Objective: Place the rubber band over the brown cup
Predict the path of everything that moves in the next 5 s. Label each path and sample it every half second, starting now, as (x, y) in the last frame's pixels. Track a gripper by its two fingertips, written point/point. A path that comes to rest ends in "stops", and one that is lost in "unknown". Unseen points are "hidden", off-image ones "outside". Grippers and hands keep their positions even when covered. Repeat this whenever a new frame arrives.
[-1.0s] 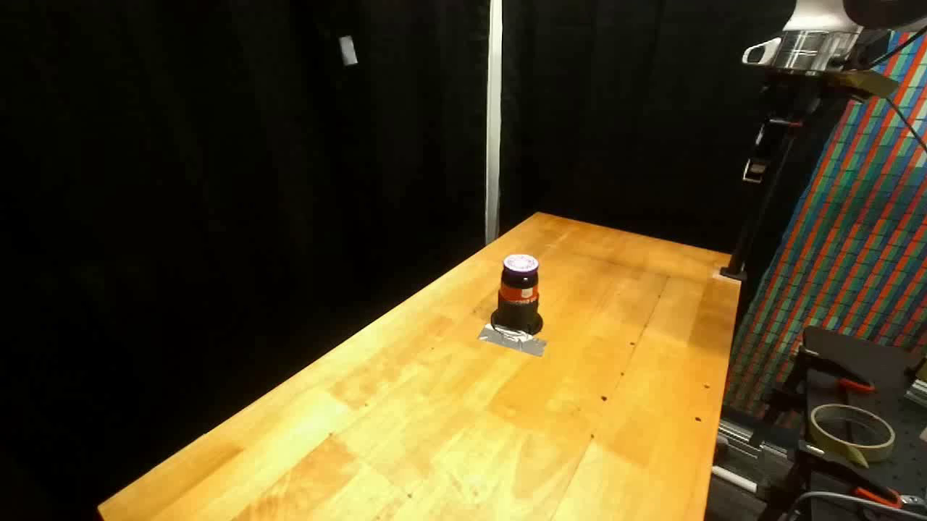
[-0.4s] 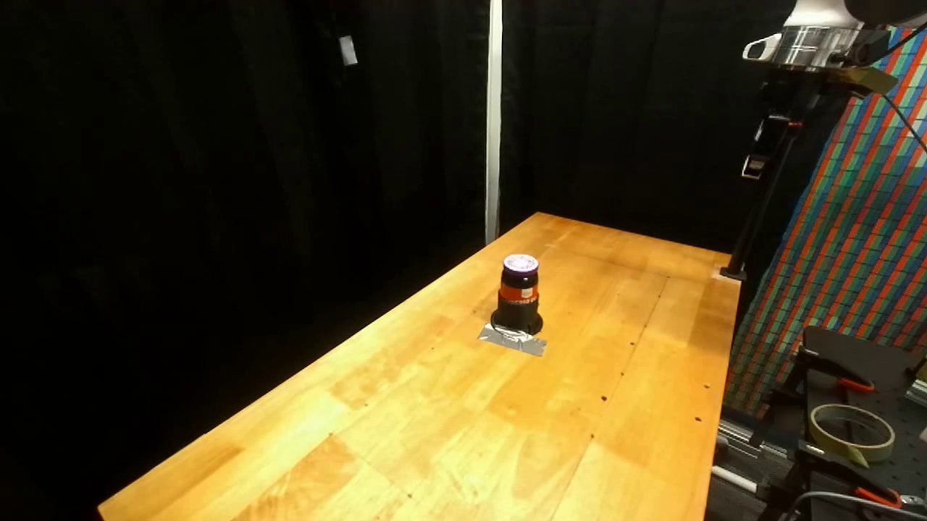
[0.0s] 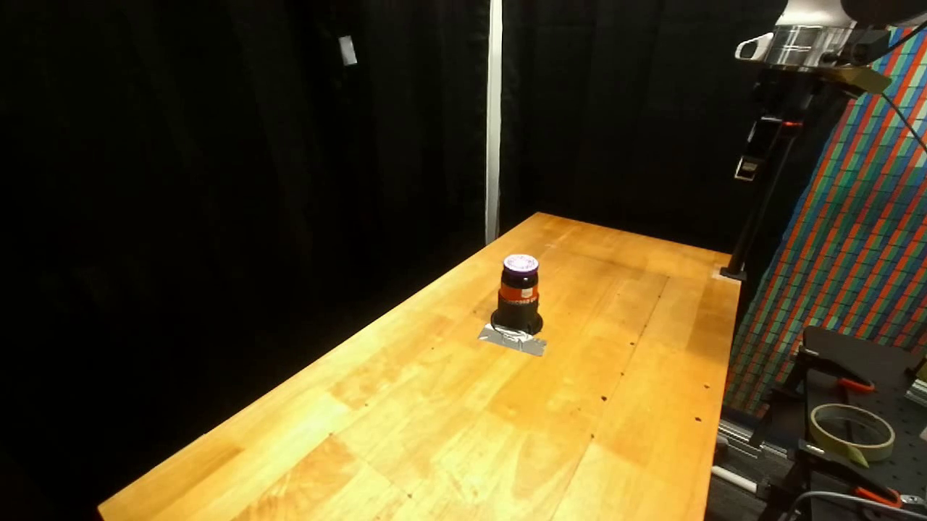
thin rubber band: (746, 165) (674, 196) (602, 227) (550, 249) (519, 254) (511, 259) (515, 264) (528, 271) stops
gripper: (744, 170)/(742, 183) (687, 197)/(685, 219) (606, 220)/(597, 243) (552, 244)/(540, 265) (521, 251)/(507, 270) (516, 255)/(502, 273) (516, 259)/(502, 277) (543, 269)/(532, 286) (557, 272)/(549, 287) (561, 278)/(560, 286) (560, 276)/(559, 278)

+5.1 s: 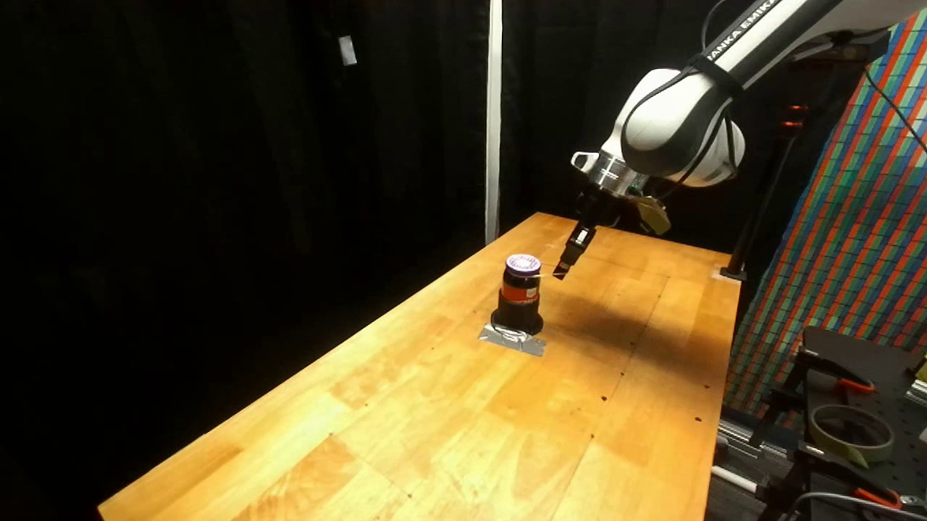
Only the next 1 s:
gripper: (559, 276)/(558, 278) (549, 262)/(548, 263) (555, 243)/(553, 244)

